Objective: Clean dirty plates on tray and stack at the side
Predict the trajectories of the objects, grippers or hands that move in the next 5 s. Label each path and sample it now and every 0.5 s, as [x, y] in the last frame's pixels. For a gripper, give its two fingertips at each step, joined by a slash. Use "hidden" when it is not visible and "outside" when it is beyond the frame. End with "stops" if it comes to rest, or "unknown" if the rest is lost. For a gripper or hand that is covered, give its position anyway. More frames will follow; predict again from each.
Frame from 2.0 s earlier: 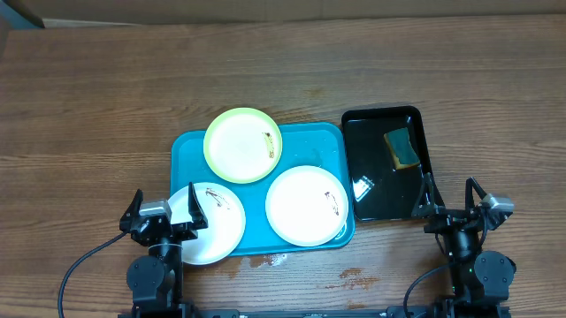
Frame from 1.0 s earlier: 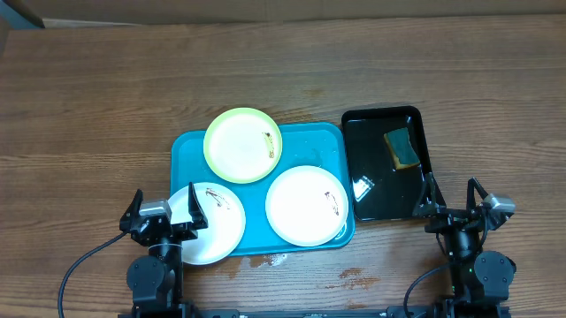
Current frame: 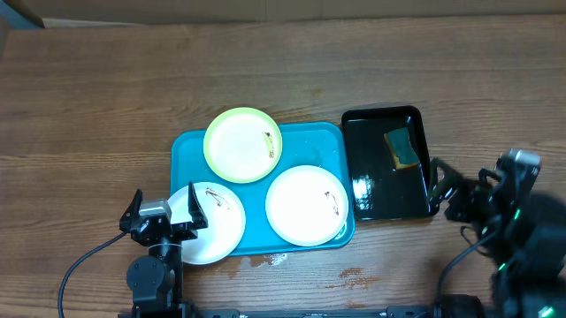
robot's right gripper: [433, 164]/[479, 172] [422, 128]/[467, 141] [389, 134]/[422, 136] [383, 130]/[422, 133] stops

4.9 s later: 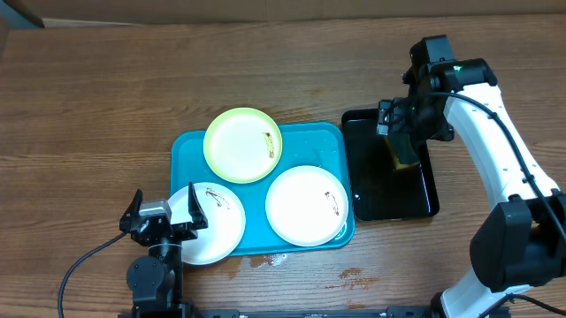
robot's left gripper: [141, 191]/[189, 184] [141, 191]/[189, 184] [141, 191]/[189, 184] [151, 188]/[199, 185] [179, 155]/[223, 158] [242, 184]/[264, 183] [260, 206]/[281, 205] [264, 209]/[274, 208] [261, 211]/[274, 210] [263, 209]/[273, 209] [262, 205]/[264, 205]
robot's right gripper: [381, 132]/[424, 135] [382, 122]/[425, 125] [380, 129]/[415, 131] [379, 140]/[409, 142] [377, 141]/[410, 142] [379, 143]/[409, 144] [378, 143]/[409, 144] [378, 142]/[409, 144] [379, 145]/[408, 146] [380, 146]/[412, 148] [383, 156]/[407, 157]

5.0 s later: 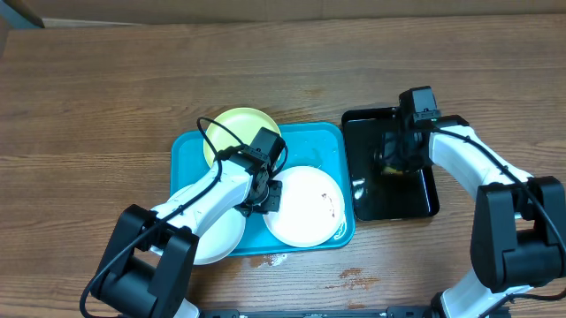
green and yellow sponge: [394, 157] [389, 161] [389, 159] [390, 159] [390, 160] [390, 162] [394, 163] [394, 163] [397, 161] [394, 173] [394, 171]
robot's right gripper: [383, 156]/[407, 157] [375, 153]/[406, 155] [385, 147]/[396, 148] [379, 148]/[403, 150] [380, 154]/[402, 156] [383, 165]/[402, 167] [380, 157]/[405, 160] [382, 153]/[399, 155] [394, 150]/[395, 150] [392, 163]/[392, 163] [391, 162]/[391, 162]

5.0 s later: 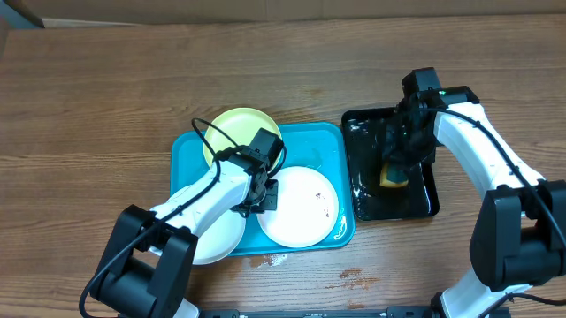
green and yellow sponge: [394, 171] [389, 174] [385, 170] [344, 169] [302, 168] [291, 150] [290, 150] [299, 152] [304, 163] [309, 171] [312, 178]
white plate: [297, 207] [285, 190] [294, 192] [294, 191] [294, 191] [295, 192] [295, 192] [297, 186] [297, 189] stops
light green plate: [242, 145] [225, 136] stops
robot's left gripper: [257, 205]/[257, 205] [247, 199]/[247, 199] [255, 200]/[255, 200] [256, 198]/[256, 198] [256, 198]/[256, 198] [256, 198]/[256, 198] [257, 197]/[257, 197] [258, 192]/[258, 192] stops
robot's right gripper: [391, 162]/[391, 162] [387, 164]/[387, 164] [382, 161]/[382, 161] [342, 151]/[342, 152] [293, 153]/[294, 153] [288, 148]/[288, 148] [286, 148]/[286, 148] [298, 150]/[298, 149] [304, 161]/[304, 161] [307, 169]/[307, 169] [308, 175]/[308, 175]

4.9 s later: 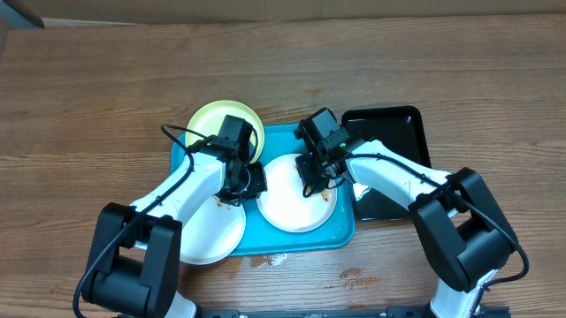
green and yellow sponge: [312, 177] [313, 183] [312, 179] [312, 178] [318, 189] [309, 186] [306, 187] [304, 188] [297, 189] [293, 184] [319, 169]
robot's right gripper: [307, 174]/[308, 174] [309, 178]/[309, 178] [310, 157]/[310, 157] [306, 173]/[307, 173] [319, 177]/[319, 178] [316, 178]/[316, 179] [319, 178]/[319, 178] [319, 183]/[319, 183] [311, 180]/[311, 181] [302, 182]/[303, 182] [319, 154]/[320, 154]

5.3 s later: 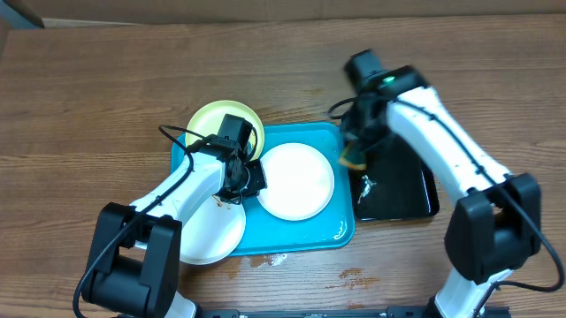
green and yellow sponge: [354, 155] [380, 169] [388, 172] [390, 172] [390, 172] [387, 172] [389, 172] stops
robot's right gripper: [363, 144]/[363, 144] [387, 156]/[387, 156] [381, 159]/[396, 161] [375, 168]/[416, 171] [373, 179]/[407, 183] [373, 177]/[401, 180] [385, 187]/[394, 188] [369, 181]/[408, 185] [365, 153]/[402, 158] [368, 149]/[399, 153] [365, 151]/[404, 156]

